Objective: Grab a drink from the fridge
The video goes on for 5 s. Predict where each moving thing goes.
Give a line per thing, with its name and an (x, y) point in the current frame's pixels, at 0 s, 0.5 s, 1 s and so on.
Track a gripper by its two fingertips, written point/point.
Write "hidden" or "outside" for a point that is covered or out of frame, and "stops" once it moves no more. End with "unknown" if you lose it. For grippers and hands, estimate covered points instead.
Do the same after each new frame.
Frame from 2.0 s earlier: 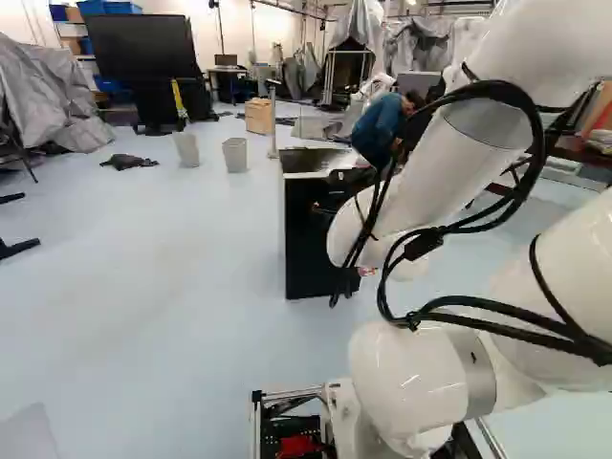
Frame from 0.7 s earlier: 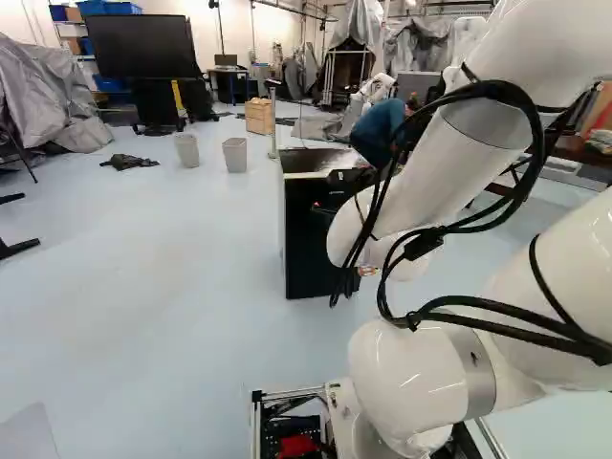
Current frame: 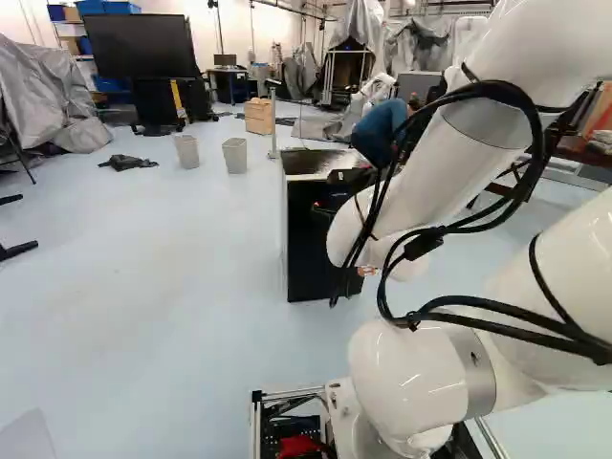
black mini fridge door: (330, 239) (337, 242) (346, 244) (355, 246) (364, 249) (371, 251) stops
robot gripper: (314, 206)/(367, 204) (314, 206)/(367, 204) (314, 206)/(367, 204) (314, 206)/(367, 204) (314, 206)/(367, 204) (313, 205)/(366, 203) (314, 201)/(366, 202) (323, 196)/(368, 204) (335, 190)/(370, 207) (344, 187)/(370, 210) (350, 186)/(368, 213)

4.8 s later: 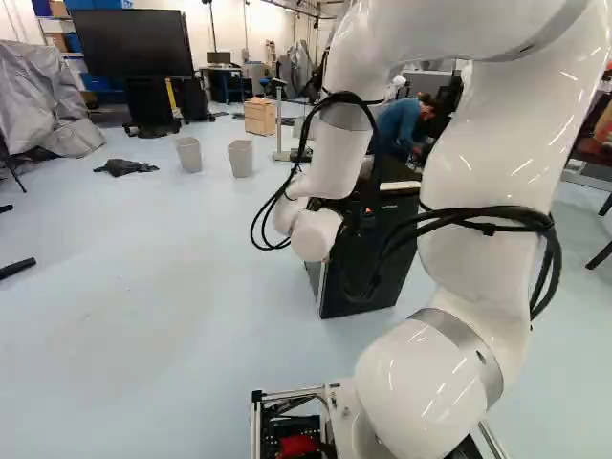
black mini fridge door: (371, 251) (371, 251) (371, 251) (371, 251) (371, 251) (371, 251) (371, 251) (371, 251) (371, 251) (372, 251) (379, 260)
robot gripper: (348, 186)/(369, 211) (353, 186)/(365, 215) (352, 186)/(358, 216) (350, 186)/(354, 216) (351, 186)/(355, 216) (354, 186)/(358, 216) (357, 186)/(361, 216) (360, 186)/(363, 216) (361, 186)/(365, 217) (366, 188)/(371, 219) (375, 191)/(380, 224)

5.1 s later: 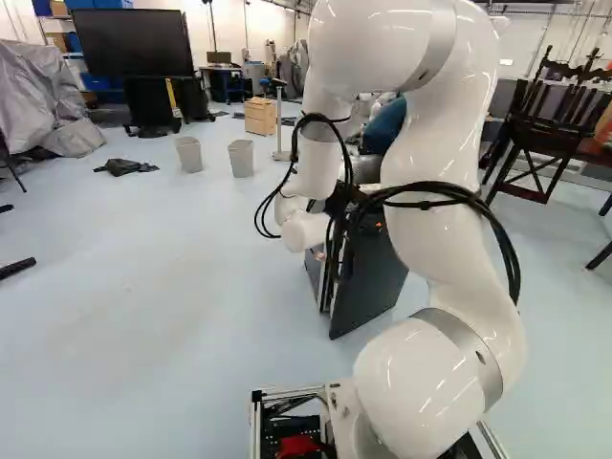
black mini fridge door: (381, 262) (388, 271) (396, 277) (404, 282) (413, 285) (421, 287) (431, 289) (442, 288) (453, 286) (462, 283) (469, 281)
robot gripper: (377, 192)/(382, 225) (385, 199)/(391, 233) (399, 207)/(406, 244) (416, 218)/(421, 259) (433, 227)/(438, 271) (448, 235)/(455, 280) (470, 242)/(477, 289) (496, 247)/(503, 295) (519, 249)/(527, 298) (538, 250)/(546, 298) (550, 249)/(559, 298)

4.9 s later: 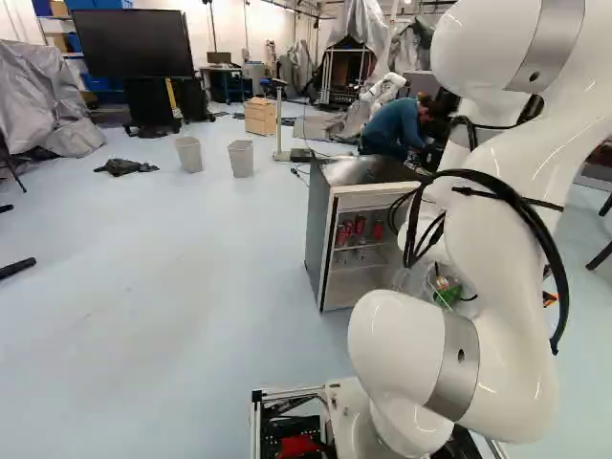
robot gripper: (549, 250)/(557, 298) (556, 249)/(565, 296) (561, 246)/(573, 293) (555, 238)/(566, 283) (520, 222)/(535, 264) (474, 213)/(499, 249) (428, 214)/(465, 240) (390, 223)/(436, 237) (365, 231)/(414, 236) (361, 234)/(406, 236) (355, 236)/(398, 238)

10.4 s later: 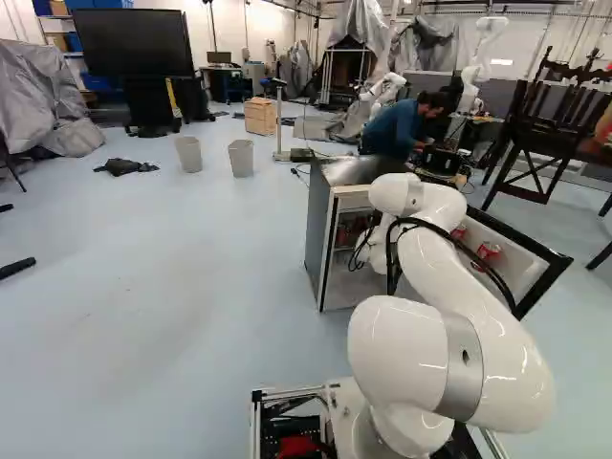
robot gripper: (363, 231)/(393, 230) (371, 231)/(385, 230) (372, 231)/(385, 230) (373, 230)/(386, 229) (374, 228)/(387, 227) (374, 226)/(388, 225) (374, 224)/(389, 223) (374, 222)/(390, 221) (374, 219)/(391, 218) (375, 216)/(392, 215) (375, 214)/(393, 213)

